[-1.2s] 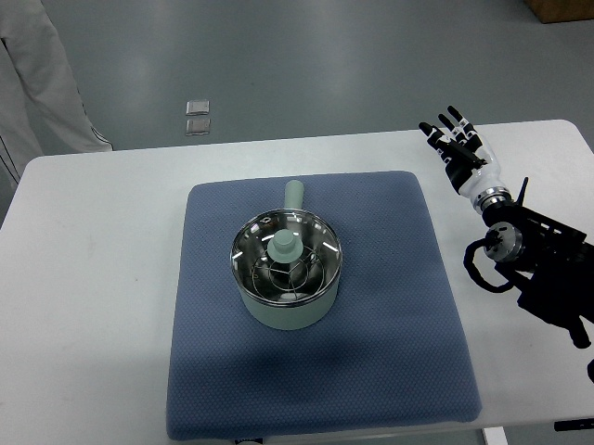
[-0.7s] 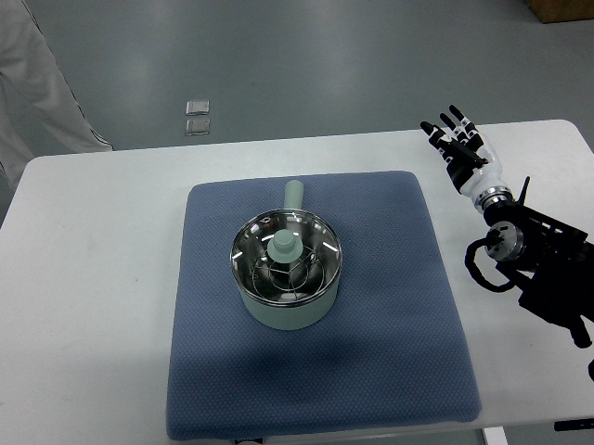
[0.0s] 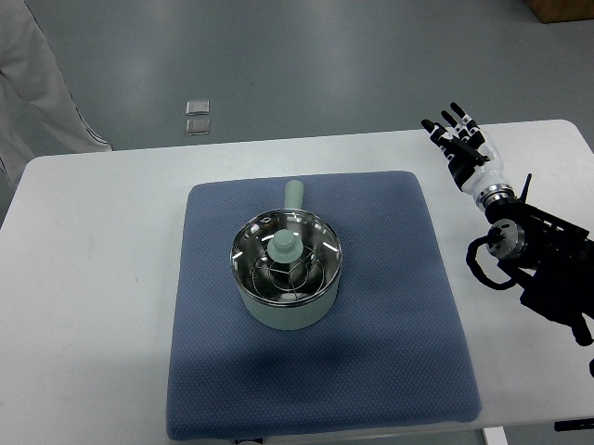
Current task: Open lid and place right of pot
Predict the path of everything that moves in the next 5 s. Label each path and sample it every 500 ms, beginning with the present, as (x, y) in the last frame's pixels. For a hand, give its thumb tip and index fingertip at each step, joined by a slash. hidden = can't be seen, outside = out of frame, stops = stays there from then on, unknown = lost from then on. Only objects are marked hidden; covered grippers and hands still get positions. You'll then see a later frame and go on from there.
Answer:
white and black robot hand: (436, 138)/(424, 121) (438, 120)/(425, 104) (410, 138)/(378, 121) (361, 179)/(300, 161) (313, 221)/(223, 202) (319, 235)/(237, 228) (323, 242)/(247, 236) (321, 242)/(253, 236) (317, 242)/(258, 237) (310, 245)/(261, 242) (302, 245)/(269, 247)

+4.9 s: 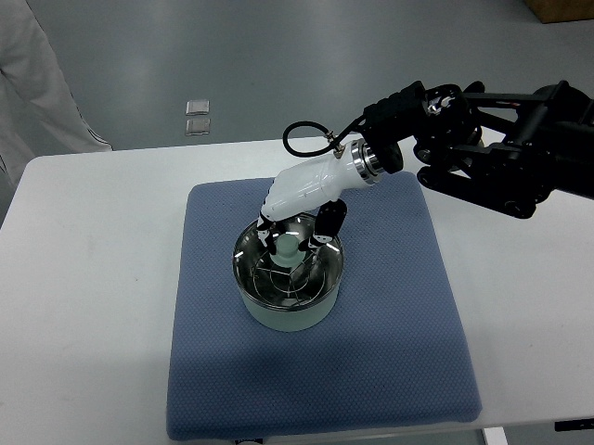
glass lid with green knob: (288, 260) (288, 255) (281, 248) (299, 209) (340, 210) (381, 212) (384, 224) (382, 228) stops
white and black robot hand: (303, 247)/(269, 248) (300, 241)/(267, 244) (293, 233)/(262, 236) (313, 193)/(283, 193) (354, 198)/(328, 193) (396, 204)/(373, 194) (399, 217)/(376, 207) (399, 217)/(365, 190) (414, 194)/(378, 162) (438, 157)/(412, 136) (452, 134)/(432, 121)

